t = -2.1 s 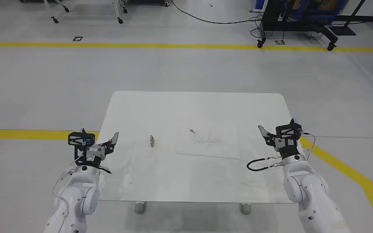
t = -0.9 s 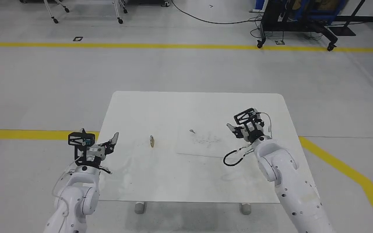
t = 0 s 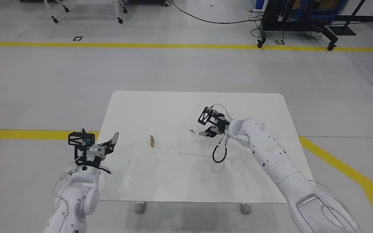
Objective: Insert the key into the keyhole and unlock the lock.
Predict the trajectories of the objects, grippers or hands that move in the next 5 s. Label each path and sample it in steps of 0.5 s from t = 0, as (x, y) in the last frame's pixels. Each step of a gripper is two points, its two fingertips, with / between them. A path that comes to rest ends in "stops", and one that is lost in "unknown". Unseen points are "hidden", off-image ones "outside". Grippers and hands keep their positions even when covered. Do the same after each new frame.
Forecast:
clear plastic sheet: (209, 137) (209, 137) (209, 137) (209, 137) (208, 137) (207, 136) (205, 135) (202, 136) (201, 135) (202, 135) (204, 143)
robot's left gripper: (83, 130)/(121, 134) (83, 130)/(121, 134) (83, 130)/(121, 134) (83, 130)/(121, 134) (83, 130)/(121, 134) (83, 130)/(121, 134) (83, 130)/(121, 134) (113, 121)/(149, 138) (147, 119)/(174, 140) (155, 116)/(179, 136) (155, 115)/(179, 134)
robot's right gripper: (199, 136)/(213, 111) (195, 135)/(200, 119) (192, 138)/(196, 122) (190, 137)/(193, 127) (191, 132)/(192, 132) (188, 129)/(189, 129) (188, 129)/(188, 129) (186, 132)/(186, 132) (187, 128)/(187, 128) (190, 127)/(190, 126) (191, 127)/(191, 126)

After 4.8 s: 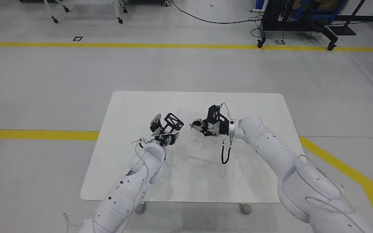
small silver key: (191, 126) (191, 124) (188, 122) (185, 124) (179, 129) stops
clear plastic sheet: (205, 136) (203, 154) stops
robot's left gripper: (156, 115)/(180, 135) (154, 113)/(179, 131) (144, 107)/(173, 125) (132, 102)/(162, 113) (149, 113)/(160, 125) (161, 125)/(172, 136) (166, 129)/(172, 141) (173, 133)/(178, 142) (178, 137)/(180, 142) stops
robot's right gripper: (191, 126)/(191, 126) (191, 125)/(192, 124) (189, 122)/(189, 122) (185, 125)/(185, 124) (180, 129)/(180, 128) (180, 129)/(180, 128) (178, 131)/(178, 131) (181, 130)/(181, 130) (182, 132)/(182, 132) (181, 133)/(181, 133) (179, 134)/(178, 134)

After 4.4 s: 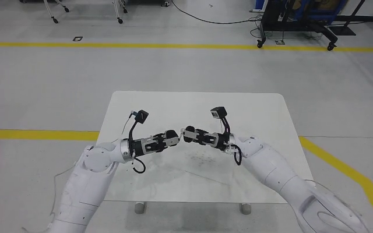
small silver key: (181, 133) (179, 132) (177, 130) (175, 129) (178, 133) (184, 148) (187, 155) (189, 156) (189, 156) (198, 147) (219, 132)
robot's left gripper: (178, 136)/(179, 140) (179, 137)/(180, 140) (179, 137)/(180, 138) (176, 132)/(176, 132) (178, 137)/(178, 137) (183, 152)/(183, 152) (187, 160)/(187, 160) (188, 159)/(189, 159) (188, 157)/(189, 157) (177, 145)/(186, 155) (183, 148)/(192, 163)
robot's right gripper: (183, 132)/(183, 132) (178, 134)/(178, 134) (179, 133)/(179, 133) (184, 130)/(180, 128) (190, 128)/(185, 123) (195, 159)/(201, 144) (192, 158)/(195, 150) (189, 157)/(190, 153) (187, 158)/(187, 158) (199, 148)/(199, 148) (220, 133)/(220, 133)

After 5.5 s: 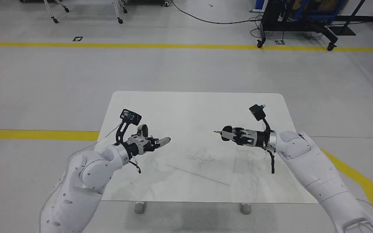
small silver key: (219, 132) (219, 132) (219, 132) (219, 132) (219, 132) (219, 132) (216, 125) (214, 117) (209, 109) (205, 101) (200, 98)
brass padlock: (152, 141) hidden (152, 141) hidden hidden (171, 130) (173, 126) (174, 121) (175, 102) (174, 98) (175, 96)
robot's left gripper: (148, 129)/(172, 140) (141, 134)/(168, 139) (145, 138)/(167, 140) (149, 138)/(161, 139) (154, 139)/(154, 139) (169, 125)/(169, 125) (174, 132)/(174, 132) (181, 117)/(181, 116) (178, 98)/(178, 98) (177, 91)/(177, 91) (177, 91)/(177, 91)
robot's right gripper: (220, 133)/(220, 133) (220, 133)/(220, 133) (220, 133)/(220, 133) (220, 133)/(220, 133) (220, 133)/(220, 133) (220, 133)/(220, 133) (218, 130)/(218, 130) (214, 114)/(214, 113) (210, 110)/(210, 110) (206, 99)/(206, 99) (204, 97)/(204, 98)

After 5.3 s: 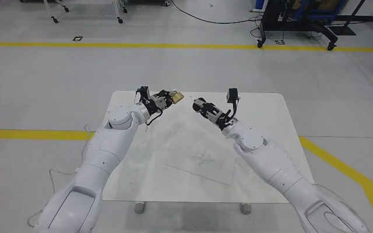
small silver key: (194, 100) (185, 103) stops
robot's right gripper: (195, 99)/(195, 99) (186, 103)/(186, 103) (184, 103)/(184, 103) (184, 104)/(184, 104) (183, 104)/(183, 104) (184, 102)/(184, 102) (183, 102)/(183, 102) (182, 103)/(182, 103) (182, 103)/(182, 103) (183, 102)/(183, 102) (184, 101)/(184, 101)

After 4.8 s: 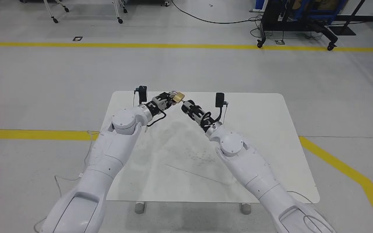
small silver key: (184, 101) (184, 102) (184, 102) (184, 103) (185, 103) (186, 107) (188, 113) (190, 119) (191, 119) (194, 118) (190, 118)
brass padlock: (178, 97) (179, 99) (179, 100) (179, 99) (180, 99) (182, 103) (185, 108) (187, 112) stops
robot's left gripper: (177, 93)/(177, 93) (178, 96)/(178, 96) (179, 97)/(179, 96) (178, 95)/(178, 94) (181, 96)/(181, 96) (182, 95)/(182, 94) (182, 96)/(182, 96) (190, 107)/(190, 107) stops
robot's right gripper: (184, 101)/(184, 101) (185, 101)/(185, 101) (184, 99)/(185, 104) (185, 102)/(186, 103) (184, 103)/(184, 103) (191, 100)/(185, 114) (196, 109)/(187, 127) (191, 122)/(185, 132) (191, 120)/(187, 127) (190, 121)/(190, 122) (193, 118)/(189, 124)

